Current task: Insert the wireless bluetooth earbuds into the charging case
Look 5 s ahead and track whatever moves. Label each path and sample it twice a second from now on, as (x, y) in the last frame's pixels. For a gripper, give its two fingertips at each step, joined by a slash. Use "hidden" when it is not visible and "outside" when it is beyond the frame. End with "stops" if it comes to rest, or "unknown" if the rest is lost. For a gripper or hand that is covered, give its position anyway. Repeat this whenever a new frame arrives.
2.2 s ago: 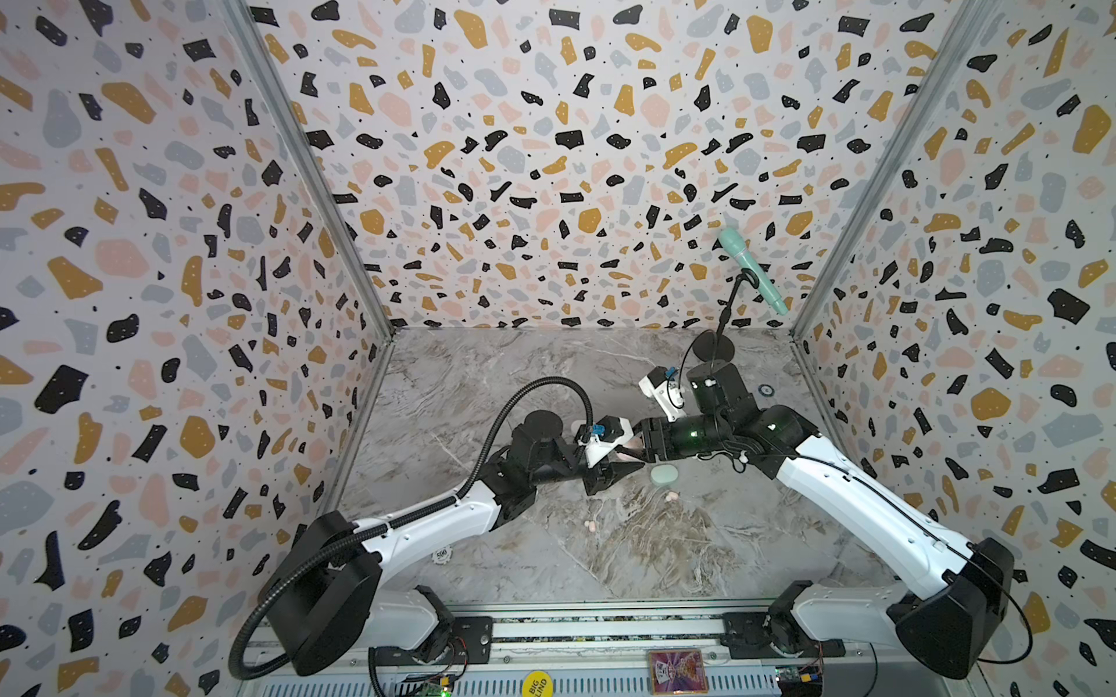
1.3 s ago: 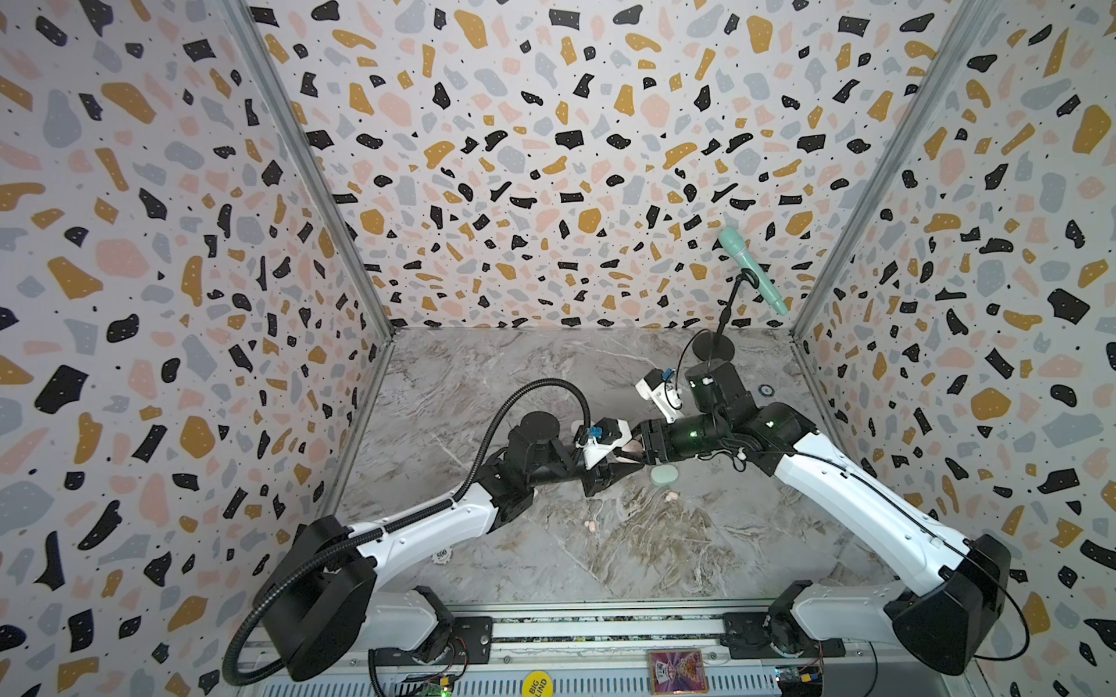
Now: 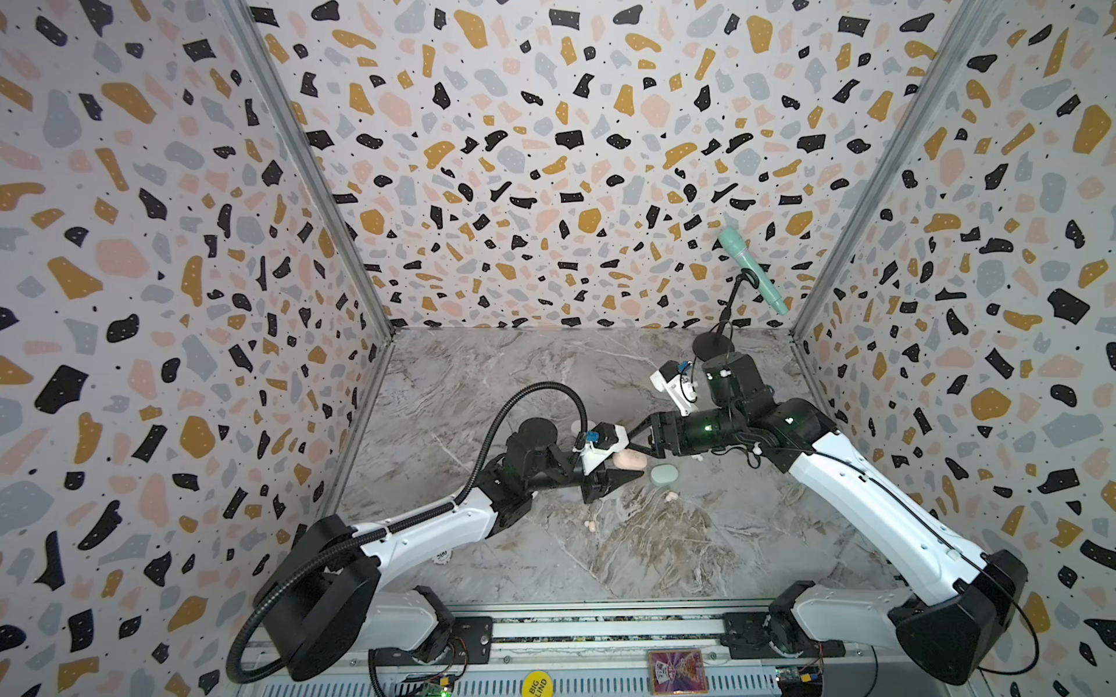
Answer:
robot's right gripper: (626, 444)/(648, 442) (644, 471)/(664, 444) (637, 480)/(656, 449) (637, 483)/(656, 453) (642, 469)/(666, 441) (639, 463)/(663, 434) (631, 478)/(652, 448) (630, 472)/(654, 443) (635, 466)/(659, 438) (648, 447)/(676, 422) (649, 447)/(679, 418)

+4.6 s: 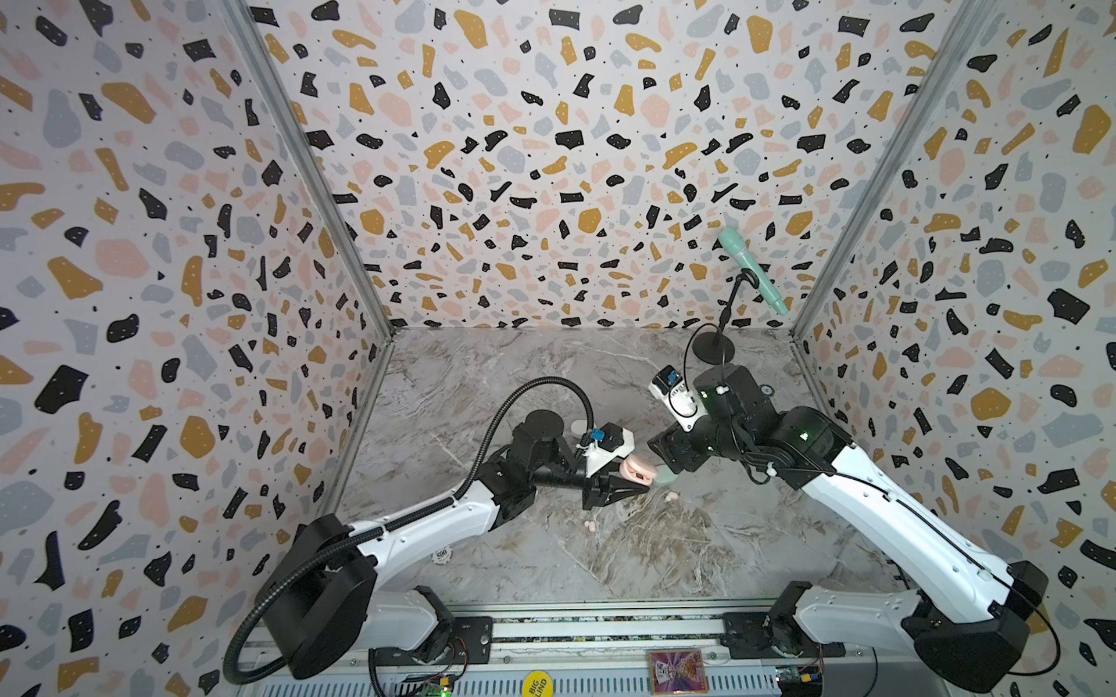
pink charging case: (638, 469) (642, 460) (640, 458) (640, 457) (642, 453) (642, 452) (642, 455) (630, 448) (619, 442) stops
robot's left gripper: (644, 468)/(647, 488) (650, 459)/(652, 480) (653, 457)/(655, 477) (653, 461)/(655, 481) (652, 460)/(654, 479) (652, 459)/(655, 478) (652, 461)/(655, 480) (644, 460)/(648, 477) (626, 449)/(631, 466) stops
robot's right gripper: (649, 446)/(678, 421) (652, 450)/(681, 420) (651, 480)/(672, 442) (657, 449)/(685, 419) (652, 441)/(678, 413) (651, 441)/(677, 413) (649, 443)/(675, 414) (656, 444)/(683, 415) (669, 464)/(704, 455) (666, 497)/(693, 498) (654, 497)/(680, 494)

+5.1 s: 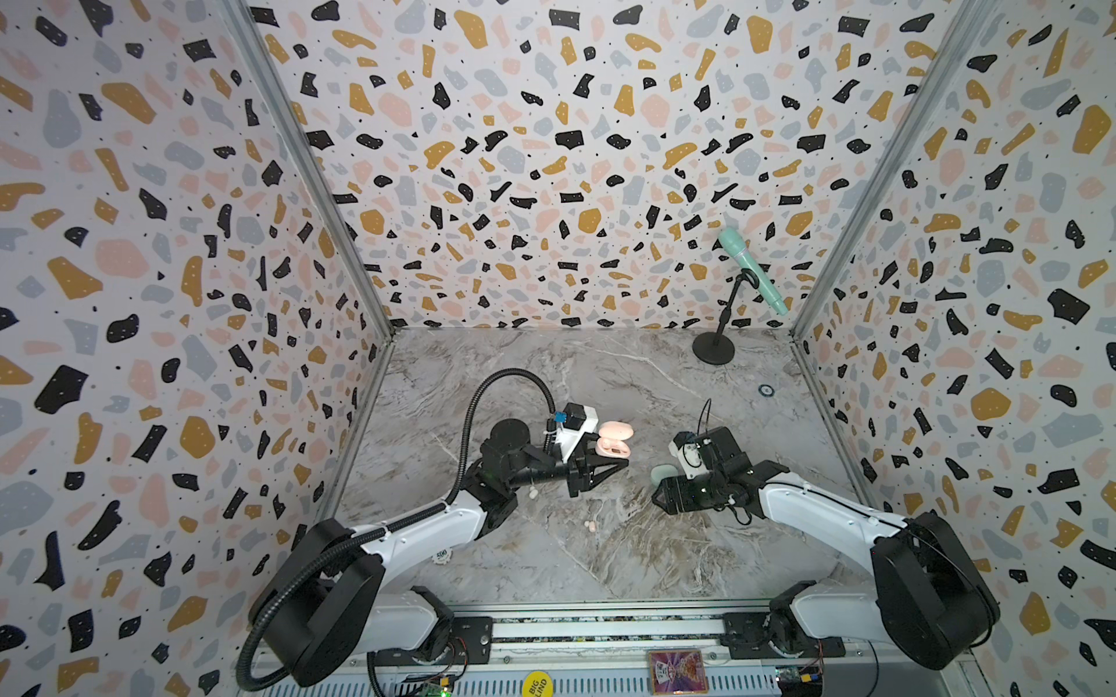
robot's right gripper: (652, 498)/(679, 494) (642, 502)/(668, 496) (622, 503)/(648, 494) (618, 495)/(643, 486) (622, 506)/(647, 495) (621, 510)/(646, 499) (628, 509)/(653, 502) (630, 502)/(646, 498) (633, 503)/(646, 499) stops

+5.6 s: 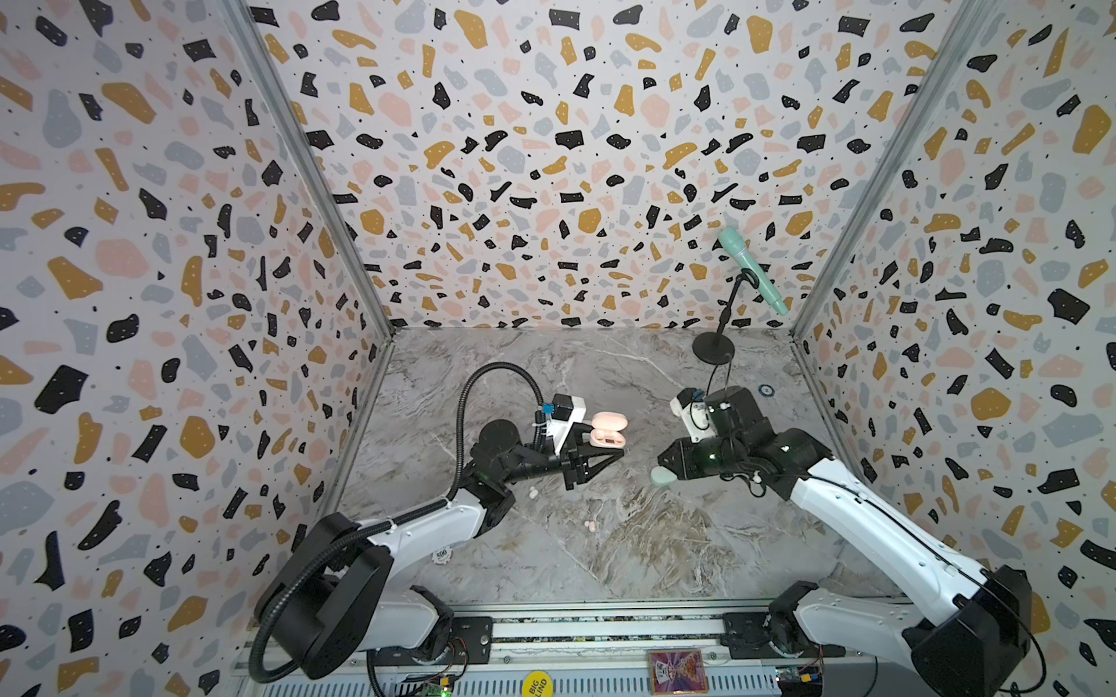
pink charging case: (609, 429) (630, 429) (640, 432) (642, 437) (643, 435) (643, 434) (643, 433) (639, 429) (617, 411) (590, 391) (580, 383)
pink earbud: hidden (670, 451) (664, 449) (654, 444) (650, 446) (650, 445) (649, 443) (642, 438) (618, 420) (592, 400) (581, 392)
robot's left gripper: (617, 436)/(622, 451) (646, 435)/(649, 451) (652, 444)/(654, 461) (654, 446)/(655, 464) (656, 447)/(658, 465) (656, 447)/(658, 465) (656, 444)/(659, 462) (655, 443)/(658, 460) (626, 415)/(630, 431) (596, 393)/(603, 408) (589, 389)/(596, 403)
robot's right gripper: (658, 461)/(662, 461) (671, 445)/(673, 443) (661, 447)/(662, 445) (654, 441)/(655, 440) (650, 448)/(651, 446) (650, 448)/(652, 445) (651, 443)/(656, 437) (651, 446)/(659, 437) (644, 490)/(655, 474) (612, 559)/(631, 537) (589, 541)/(611, 519)

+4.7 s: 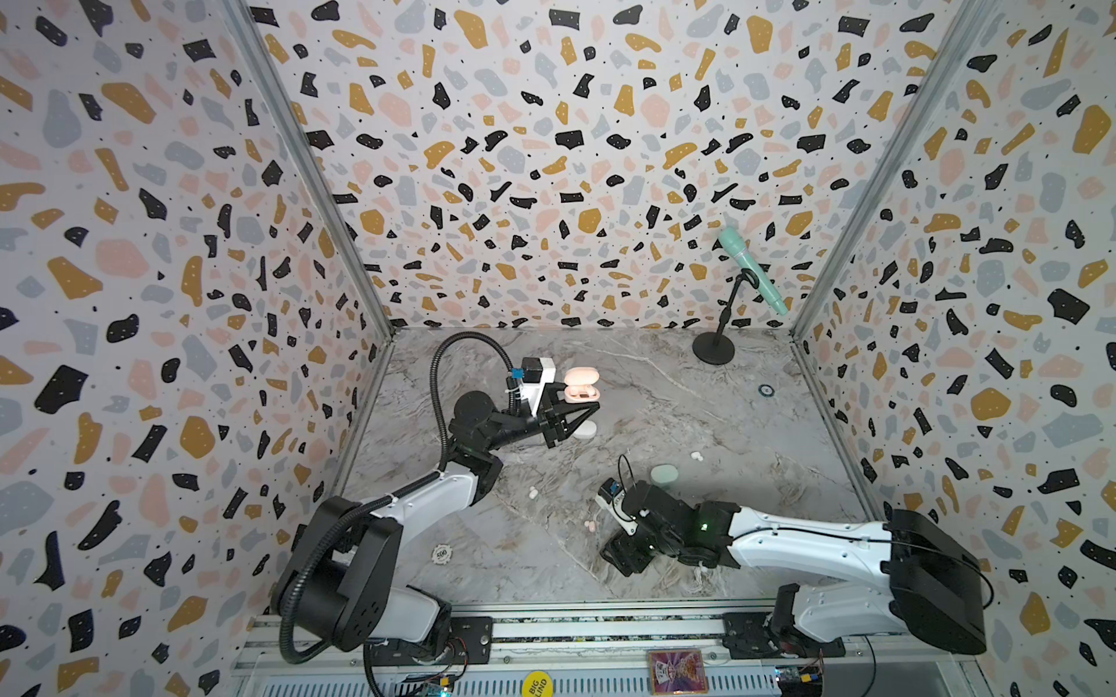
robot's right gripper: (601, 552)/(623, 530) (584, 535)/(605, 514) (590, 527)/(610, 507) (597, 520)/(617, 499) (601, 520)/(621, 498) (602, 513)/(624, 490) (599, 502)/(622, 484) (594, 507)/(606, 504) (589, 510)/(601, 508) (586, 512)/(595, 511) (586, 515)/(593, 513)

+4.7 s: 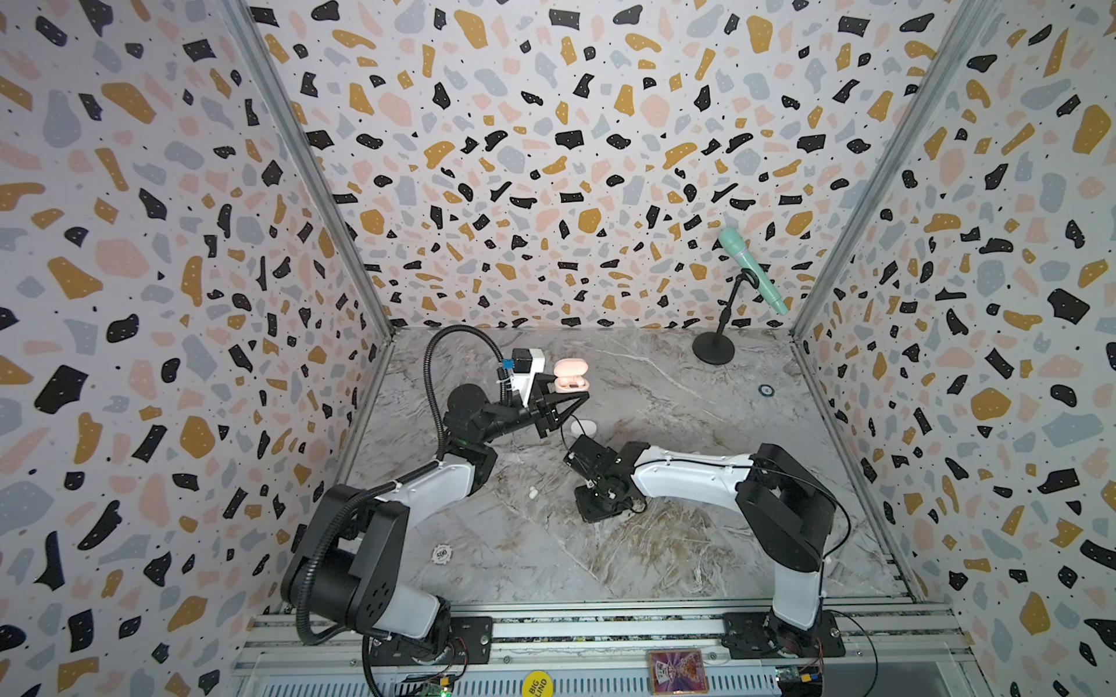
pink charging case: (570, 375) (570, 375) (570, 373) (588, 382) (598, 387) (609, 392) (617, 396) stops
robot's left gripper: (579, 380)/(586, 393) (579, 380)/(586, 393) (580, 379)/(587, 392) (598, 387)/(605, 401) (614, 398)/(620, 414) (626, 400)/(631, 416) stops
robot's right gripper: (585, 514)/(593, 512) (587, 515)/(592, 513) (600, 498)/(605, 497) (628, 423)/(633, 423) (623, 396)/(627, 396) (611, 396)/(614, 397) (607, 399)/(610, 399) (606, 398)/(608, 398) (610, 401)/(613, 402) (612, 403)/(618, 405) (619, 405)/(629, 408)

